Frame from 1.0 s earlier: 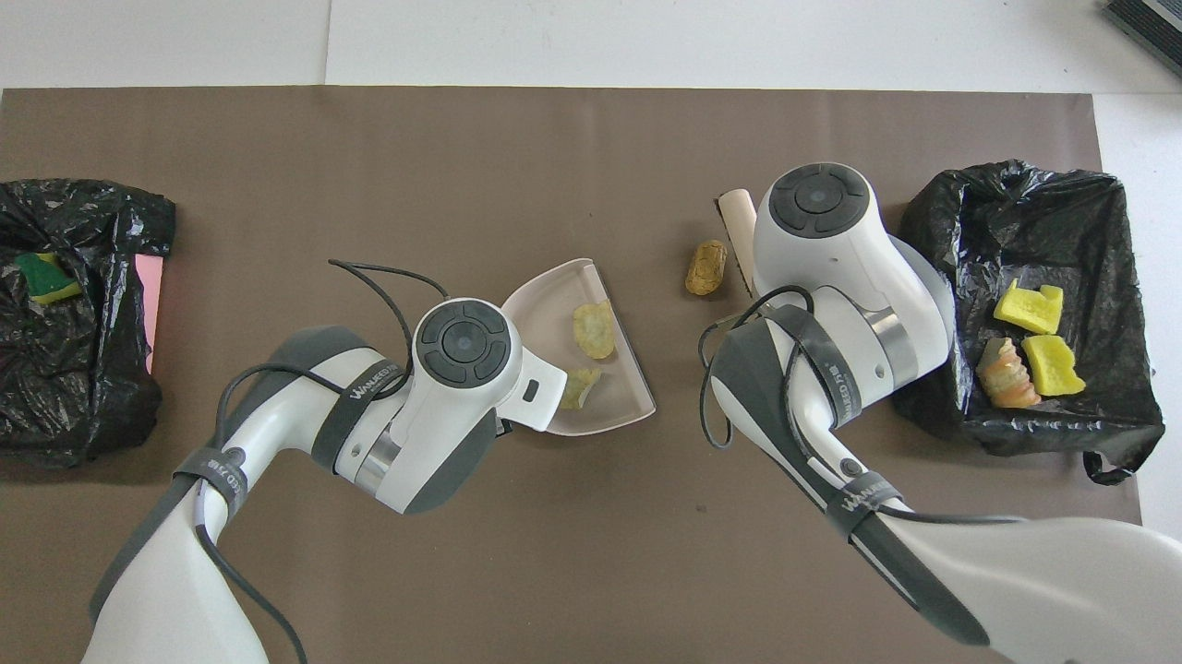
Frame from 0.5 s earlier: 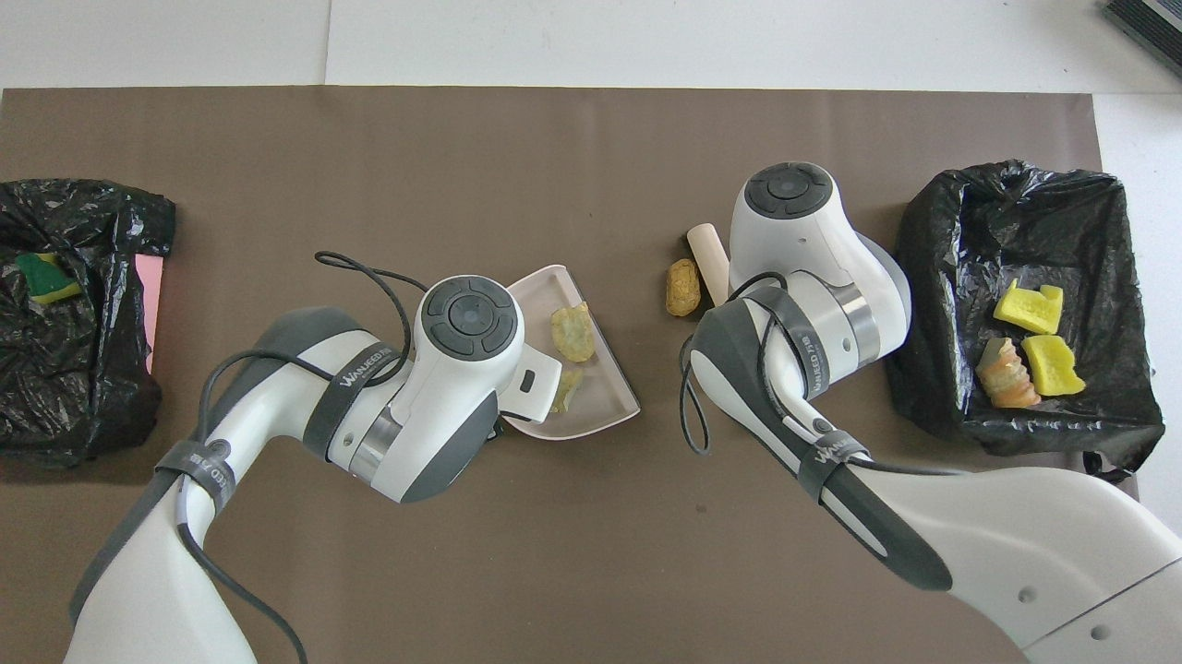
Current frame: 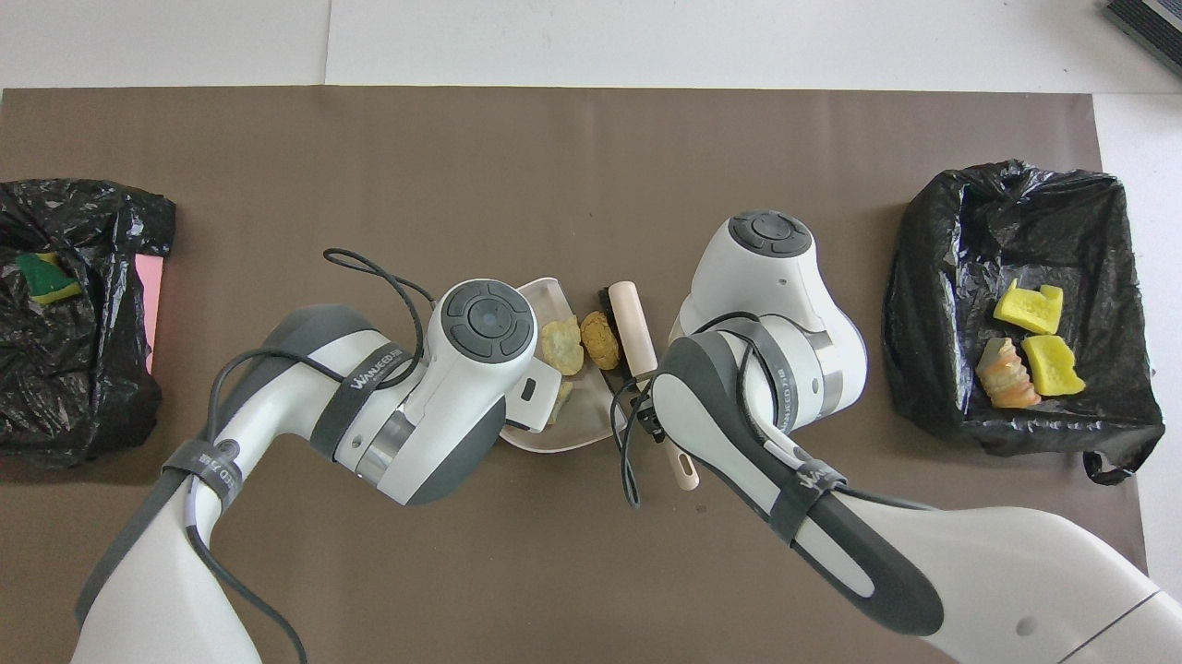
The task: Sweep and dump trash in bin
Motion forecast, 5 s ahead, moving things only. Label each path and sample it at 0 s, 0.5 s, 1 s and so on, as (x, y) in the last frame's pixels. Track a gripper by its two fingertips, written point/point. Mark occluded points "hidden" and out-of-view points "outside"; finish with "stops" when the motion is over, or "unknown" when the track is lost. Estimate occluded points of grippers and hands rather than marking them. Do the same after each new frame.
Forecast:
beige dustpan: (530, 369) (528, 369) (518, 351) (411, 295) (185, 257) (0, 277) hidden hidden hidden hidden hidden
beige hand brush: (650, 382) (607, 412) (662, 410) (682, 453) (637, 516) (617, 550) stops
golden brown nugget: (600, 339) (551, 347) (550, 336) (458, 282) (230, 245) (0, 269) hidden hidden (30, 325) stops
pale yellow food lump: (560, 345) hidden (512, 334) (414, 278) (231, 236) hidden hidden hidden (9, 275) stops
pale yellow food wedge: (550, 397) hidden (532, 387) (430, 337) (209, 307) (0, 321) hidden hidden (7, 363) stops
robot's left gripper: (459, 417)/(450, 395) (459, 416)/(449, 394) (443, 392)/(435, 370) (345, 340)/(338, 316) (55, 309)/(41, 282) outside outside outside outside outside outside
robot's right gripper: (675, 428)/(658, 433) (626, 464)/(610, 467) (691, 466)/(671, 470) (710, 506)/(687, 506) (644, 582)/(623, 583) (637, 604)/(617, 606) (624, 600)/(604, 600) (637, 579)/(589, 582) (703, 450)/(629, 448) (791, 367)/(708, 364) (971, 316)/(871, 308)

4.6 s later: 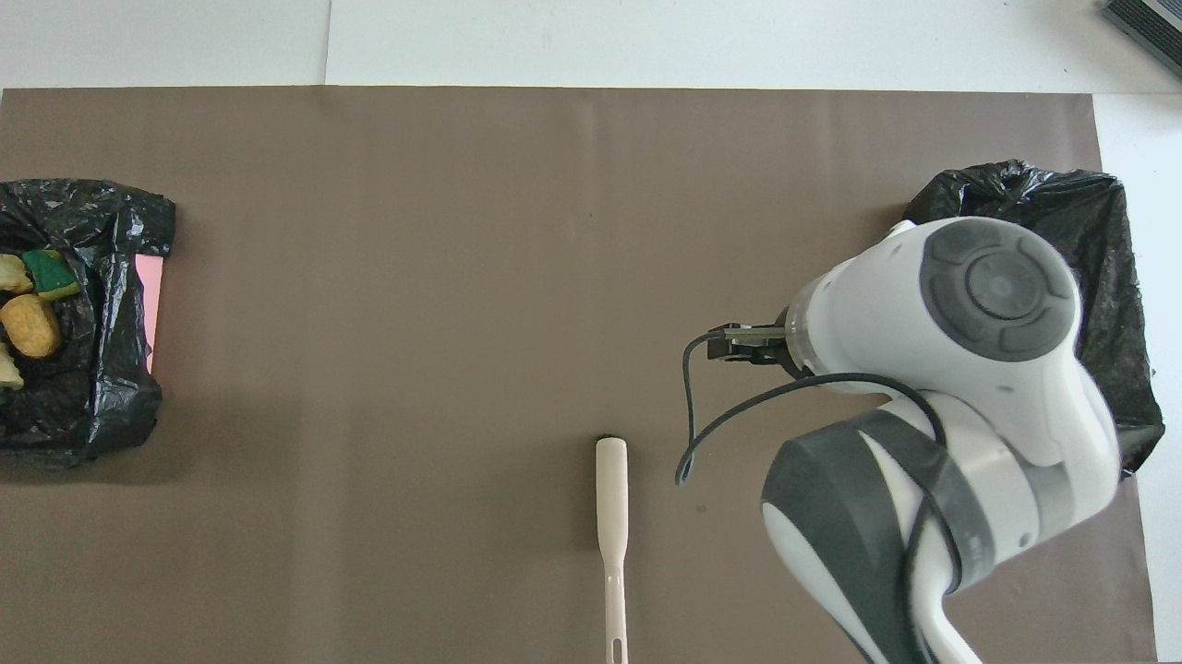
beige dustpan: hidden hidden (0, 286) (109, 240) (297, 231) (446, 238) (540, 242) (595, 248) stops
robot's left gripper: outside outside outside outside (257, 308)/(234, 291) (436, 305)/(413, 299) (524, 296)/(500, 292) (590, 296)/(567, 292) (602, 308)/(579, 307) (605, 297)/(540, 292) (524, 232)/(448, 228)
robot's right gripper: (817, 354)/(731, 350) (1014, 314)/(911, 302) outside/(1148, 303) outside/(1134, 315) outside/(1114, 316) outside/(1113, 316) outside/(1114, 320) outside/(1100, 320) outside/(1098, 324) outside/(1091, 328) outside/(1092, 326)

